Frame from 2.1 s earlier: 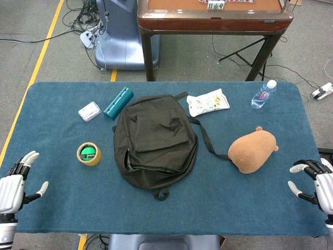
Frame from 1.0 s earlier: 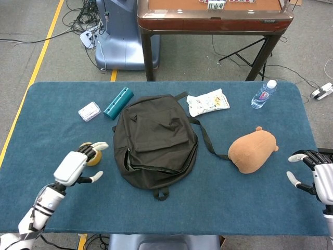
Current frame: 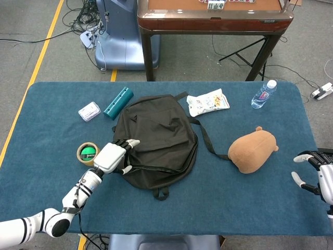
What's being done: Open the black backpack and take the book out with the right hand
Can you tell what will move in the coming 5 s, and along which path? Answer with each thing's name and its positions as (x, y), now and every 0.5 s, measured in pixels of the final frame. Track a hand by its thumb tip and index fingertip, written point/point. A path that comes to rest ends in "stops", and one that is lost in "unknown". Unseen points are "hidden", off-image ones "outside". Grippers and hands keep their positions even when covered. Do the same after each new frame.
left hand: (131, 167)/(139, 142) (134, 168)/(142, 144) (144, 166)/(151, 145) (161, 168)/(166, 153) (153, 157)/(160, 147) (146, 141)/(151, 130) (138, 136)/(142, 124) (133, 134)/(138, 122) (130, 133)/(134, 122) (127, 132)/(131, 120) (125, 130)/(130, 119)
right hand: (293, 172)/(295, 160) (293, 173)/(295, 160) (295, 173)/(297, 160) (295, 174)/(296, 161) (285, 176)/(286, 162) (250, 180)/(247, 167) (198, 177)/(192, 166) (177, 172)/(172, 161) (170, 174)/(164, 161) (168, 170)/(161, 154) (166, 169)/(159, 153)

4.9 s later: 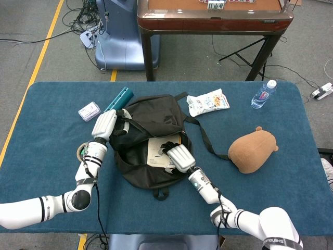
cream book with orange spine: (164, 146) (163, 143) (161, 139) (159, 135) (158, 134) (165, 140) (183, 140) (205, 127) (207, 124) (198, 136) (195, 143)
left hand: (126, 131)/(131, 119) (123, 129)/(128, 118) (121, 127)/(127, 117) (120, 126)/(125, 115) (120, 127)/(125, 116) (122, 132)/(127, 120) (118, 140)/(123, 124) (106, 150)/(109, 125) (99, 152)/(101, 124) (86, 149)/(86, 121) (60, 153)/(56, 125)
right hand: (166, 169)/(160, 153) (164, 166)/(158, 152) (162, 158)/(157, 150) (162, 150)/(158, 145) (162, 147)/(159, 142) (171, 145)/(168, 140) (194, 136)/(189, 129) (217, 119)/(214, 112) (212, 118)/(210, 111) (196, 140)/(186, 123) (226, 154)/(217, 137)

